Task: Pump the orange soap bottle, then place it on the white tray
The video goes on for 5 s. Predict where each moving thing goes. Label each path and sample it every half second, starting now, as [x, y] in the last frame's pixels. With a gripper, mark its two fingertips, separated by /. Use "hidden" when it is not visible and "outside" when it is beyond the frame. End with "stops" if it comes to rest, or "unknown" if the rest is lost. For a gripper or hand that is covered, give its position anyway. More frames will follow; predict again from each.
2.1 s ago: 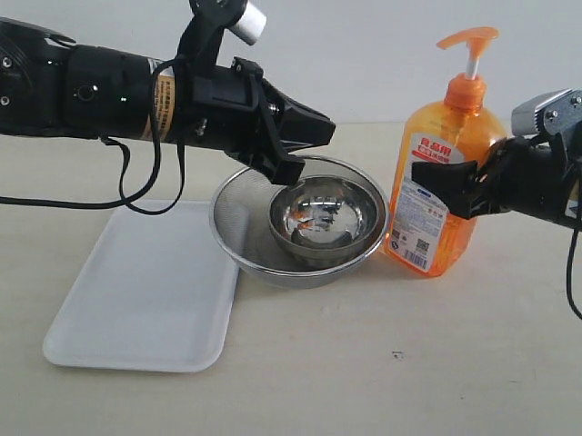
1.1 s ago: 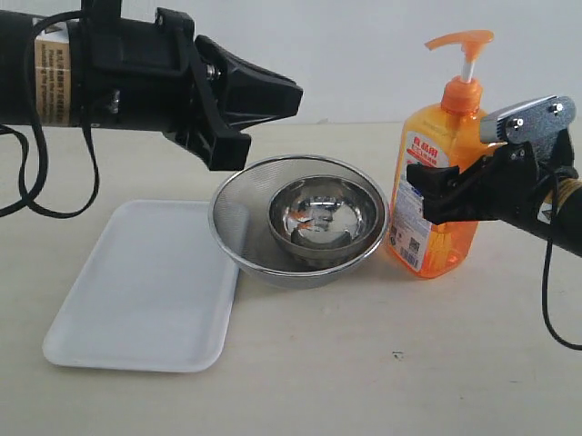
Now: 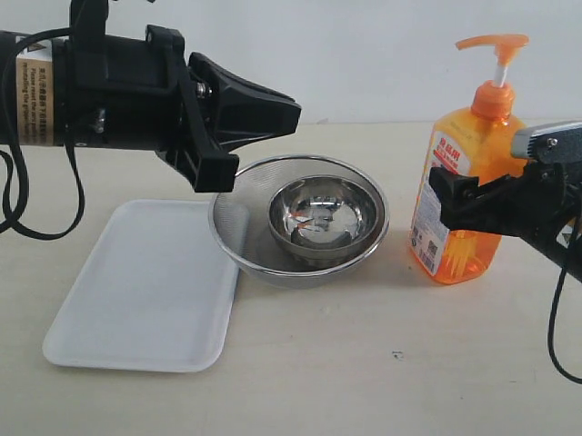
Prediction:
orange soap pump bottle: [469, 180] [472, 179] [472, 177] [473, 176] [473, 174] [463, 176] [453, 177] [451, 178] stops
robot's left gripper: [293, 112]/[295, 114] [293, 110]/[296, 112] [292, 109]/[295, 112] [292, 109]/[295, 112] [291, 108]/[294, 111] [275, 76]/[278, 78] [296, 87]/[299, 89] [321, 67]/[324, 69] [362, 32]/[365, 33] [376, 41]/[379, 42] [389, 63]/[392, 64]
robot's right gripper: [437, 174]/[502, 164] [439, 184]/[494, 177] [434, 185]/[486, 177] [435, 188]/[486, 174] [439, 191]/[489, 167] [424, 198]/[474, 166] [431, 199]/[480, 165] [431, 200]/[479, 165] [429, 201]/[478, 166] [426, 204]/[473, 167] [426, 204]/[473, 167]

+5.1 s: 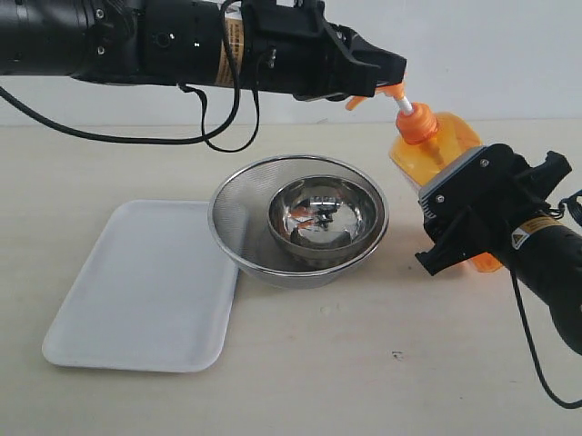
robot's left gripper: [395, 66]/[398, 67] [396, 69]/[400, 70] [394, 64]/[397, 65] [384, 43]/[387, 44] [384, 65]/[387, 67] [391, 67]/[394, 68] [396, 69]/[399, 70] [405, 84]/[408, 85] [405, 84]/[408, 85] [406, 84]/[409, 85] [403, 47]/[407, 49]

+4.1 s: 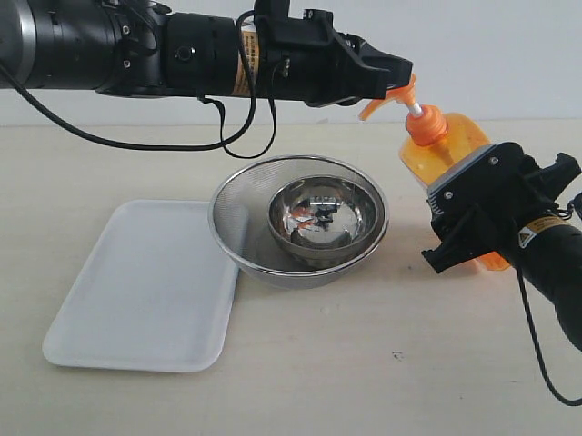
orange soap pump bottle: [458, 180] [453, 180] [447, 180] [442, 180] [442, 180] [445, 179] [449, 179] [453, 179] [456, 179] stops
robot's left gripper: [405, 84]/[408, 85] [406, 83]/[409, 84] [403, 21]/[406, 22] outside [379, 49]/[382, 50] [384, 70]/[387, 71] [390, 79]/[393, 80] [393, 85]/[396, 86] [396, 87]/[399, 88] [395, 86]/[398, 87] [373, 47]/[376, 48]
robot's right gripper: [429, 204]/[477, 169] [429, 204]/[477, 169] [416, 206]/[462, 170] [417, 205]/[463, 169] [417, 205]/[464, 169] [418, 205]/[465, 169] [422, 204]/[470, 169] [425, 203]/[473, 169] [426, 203]/[474, 169] [426, 203]/[474, 169] [421, 198]/[473, 169]

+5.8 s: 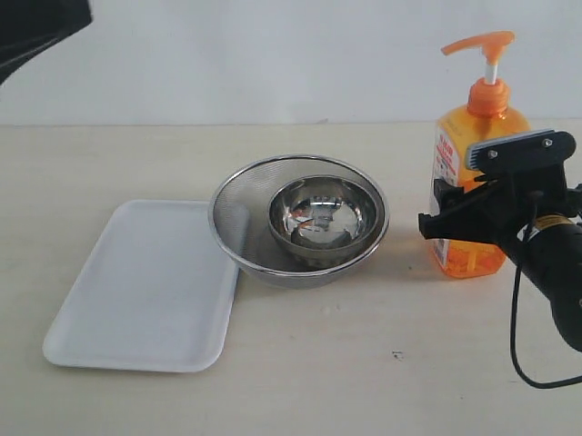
orange soap pump bottle: [478, 173] [480, 176] [479, 176] [477, 176] [477, 173] [476, 169] [475, 165] [480, 133] [465, 93] [368, 61] [220, 58]
robot's right gripper: [439, 187]/[496, 176] [440, 186]/[497, 184] [439, 187]/[496, 185] [432, 191]/[500, 188] [422, 187]/[490, 185] [432, 184]/[487, 184] [432, 184]/[487, 183] [432, 157]/[489, 153] [420, 117]/[480, 107] [311, 109]/[370, 89] [167, 65]/[237, 39]

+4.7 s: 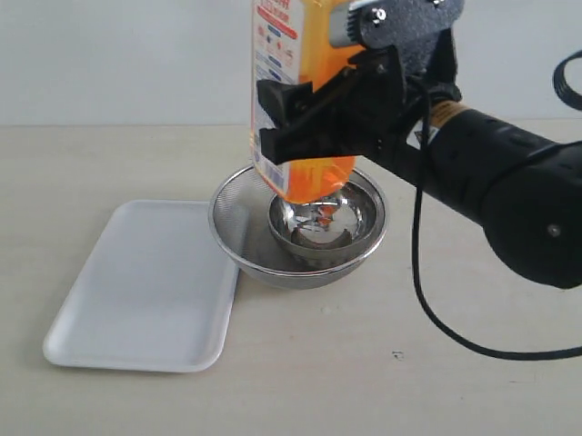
orange soap pump bottle: [307, 53] [162, 62] [112, 107] [121, 157] [128, 183] [128, 186] [131, 184] [133, 191] stops
robot's right gripper: [262, 84]/[324, 62] [129, 84]/[199, 56] [77, 133]/[142, 108] [105, 183]/[162, 162] [104, 207]/[159, 183] [110, 204]/[165, 179] [110, 203]/[165, 179] [97, 205]/[169, 175] [85, 180]/[162, 148] [79, 138]/[164, 105] [84, 129]/[133, 109]

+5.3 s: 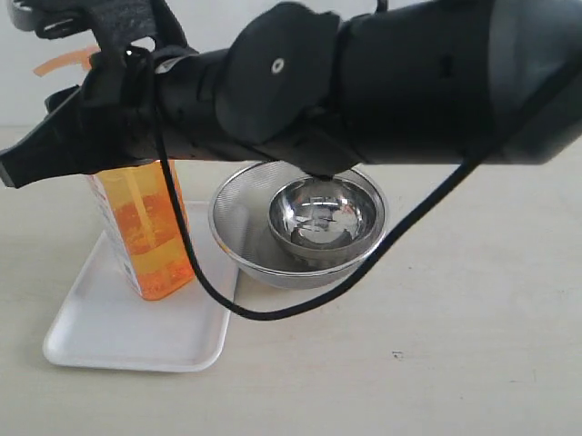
robot's right gripper: [63, 126]/[101, 109] [110, 159]/[110, 159] [284, 198]/[284, 198] [340, 261]/[340, 261] [340, 262]/[340, 261] [467, 162]/[467, 162] outside outside outside outside outside

